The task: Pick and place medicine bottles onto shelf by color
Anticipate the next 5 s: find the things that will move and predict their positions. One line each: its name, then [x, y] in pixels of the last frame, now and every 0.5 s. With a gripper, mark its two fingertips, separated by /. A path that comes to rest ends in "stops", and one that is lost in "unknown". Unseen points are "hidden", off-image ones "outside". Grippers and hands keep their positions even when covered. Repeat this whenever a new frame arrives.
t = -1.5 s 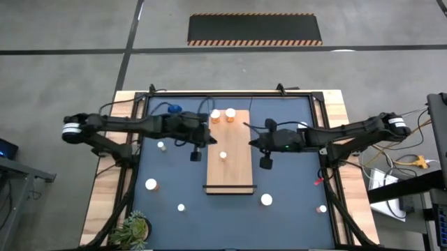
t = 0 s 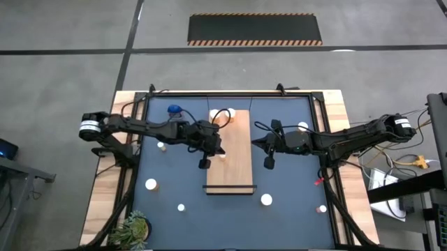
small white-capped bottle: [223, 156] [220, 156] [214, 157] stops
robot's left gripper: [225, 154]/[225, 154] [221, 155]/[221, 155] [215, 154]/[215, 154] [216, 155]/[216, 155] [214, 155]/[214, 155] [213, 155]/[213, 155] [215, 153]/[215, 153] [213, 148]/[213, 148] [212, 143]/[212, 143] [211, 137]/[211, 137] [206, 135]/[206, 135]
robot's right gripper: [251, 142]/[251, 142] [251, 142]/[251, 142] [251, 142]/[251, 142] [251, 142]/[251, 142] [251, 142]/[251, 142] [251, 142]/[251, 142] [251, 142]/[251, 142] [253, 140]/[253, 140] [267, 134]/[267, 134] [292, 123]/[292, 123] [297, 122]/[305, 121]

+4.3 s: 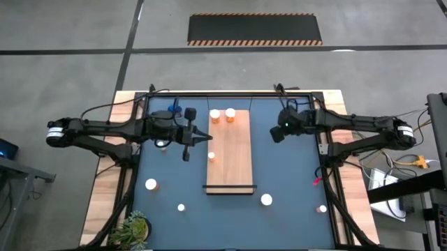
robot's left gripper: [212, 138]/[212, 138] [208, 137]/[208, 137] [201, 131]/[201, 131] [193, 130]/[193, 130] stops
robot's right gripper: [282, 126]/[282, 126] [295, 121]/[299, 121] [295, 123]/[307, 123] [295, 127]/[308, 126] [292, 128]/[303, 127] [291, 127]/[299, 126] [263, 115]/[271, 112] [243, 118]/[249, 113] stops

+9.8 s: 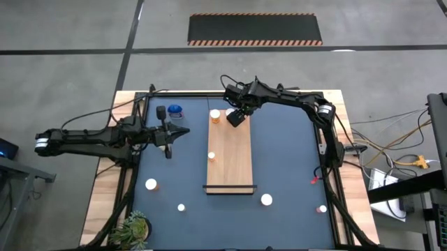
robot's right gripper: [240, 117]/[246, 111] [240, 117]/[248, 110] [241, 119]/[245, 114] [241, 124]/[241, 124] [243, 119]/[243, 119] [243, 119]/[243, 119] [239, 123]/[239, 123] [228, 136]/[228, 136] [222, 137]/[222, 137] stops

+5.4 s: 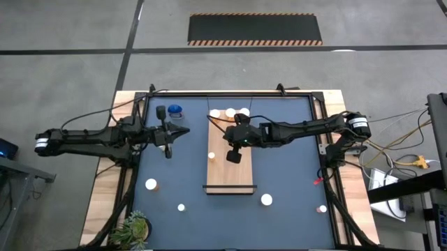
robot's right gripper: [223, 137]/[223, 137] [223, 137]/[223, 137] [222, 139]/[224, 135] [225, 143]/[229, 137] [235, 144]/[238, 139] [247, 151]/[251, 147] [272, 154]/[278, 151] [271, 162]/[278, 152] [263, 182]/[266, 170] [263, 190]/[265, 178] [272, 206]/[272, 193]

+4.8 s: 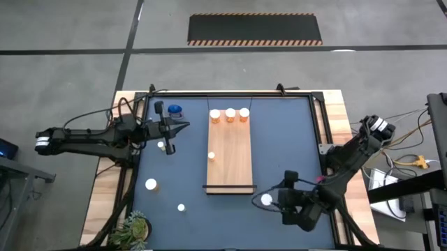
orange pill bottle with white cap: [266, 199] [266, 199] [266, 199] [266, 199] [269, 195] [271, 181] [259, 149] [243, 132] [229, 129] [222, 129] [222, 129]
robot's right gripper: [271, 203]/[271, 190] [271, 205]/[272, 193] [270, 208]/[270, 196] [266, 207]/[266, 195] [266, 205]/[266, 196] [271, 185]/[273, 176] [259, 148]/[262, 141] [242, 133]/[244, 126] [224, 130]/[226, 123] stops

